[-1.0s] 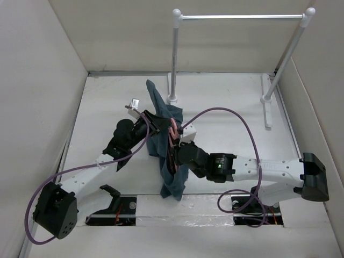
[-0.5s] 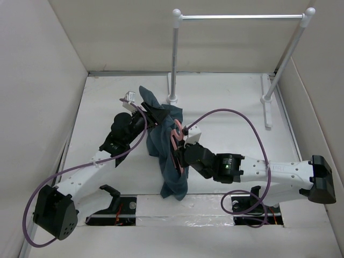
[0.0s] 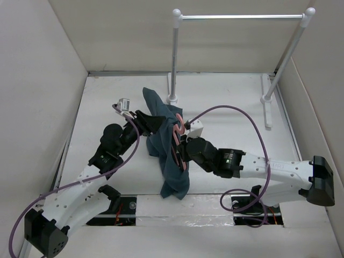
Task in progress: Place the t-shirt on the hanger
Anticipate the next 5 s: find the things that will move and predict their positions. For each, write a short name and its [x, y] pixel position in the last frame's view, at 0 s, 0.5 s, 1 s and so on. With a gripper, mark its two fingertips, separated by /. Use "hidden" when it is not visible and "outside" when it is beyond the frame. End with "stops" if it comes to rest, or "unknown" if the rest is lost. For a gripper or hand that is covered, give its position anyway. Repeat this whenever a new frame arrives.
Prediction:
dark teal t-shirt: [168, 144] [169, 144] [169, 144] [171, 144] [176, 141] [181, 126] [193, 133] [204, 133] [219, 123] [229, 115] [247, 100]
pink plastic hanger: [175, 137] [176, 133] [176, 133] [178, 129] [184, 120] [187, 98] [201, 97] [217, 92] [246, 76] [261, 57] [280, 40]
robot's left gripper: [159, 116]/[163, 116] [162, 127]/[166, 127] [166, 127]/[168, 127] [160, 109]/[160, 109] [158, 95]/[158, 95] [158, 44]/[158, 44] [155, 65]/[159, 65] [157, 92]/[161, 92] [159, 111]/[162, 111] [164, 124]/[166, 124] [172, 134]/[174, 134]
robot's right gripper: [178, 145]/[179, 144] [179, 142]/[180, 142] [180, 141]/[181, 141] [181, 143]/[182, 143] [194, 134]/[195, 133] [195, 106]/[196, 105] [210, 113]/[211, 113] [236, 103]/[237, 102] [253, 92]/[254, 92] [261, 67]/[262, 67] [283, 49]/[284, 49]

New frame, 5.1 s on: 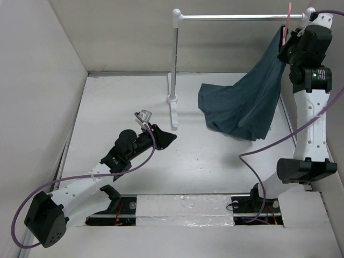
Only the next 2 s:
dark teal t-shirt: [250, 97] [252, 91] [252, 89] stops
robot's left gripper: [172, 133]/[174, 134] [171, 132]/[173, 133] [171, 132]/[173, 132] [168, 129]/[171, 130] [161, 121]/[165, 123]
robot's right gripper: [284, 45]/[285, 46] [285, 44]/[286, 44] [285, 49]/[288, 51] [282, 42]/[302, 52] [264, 104]/[282, 101]

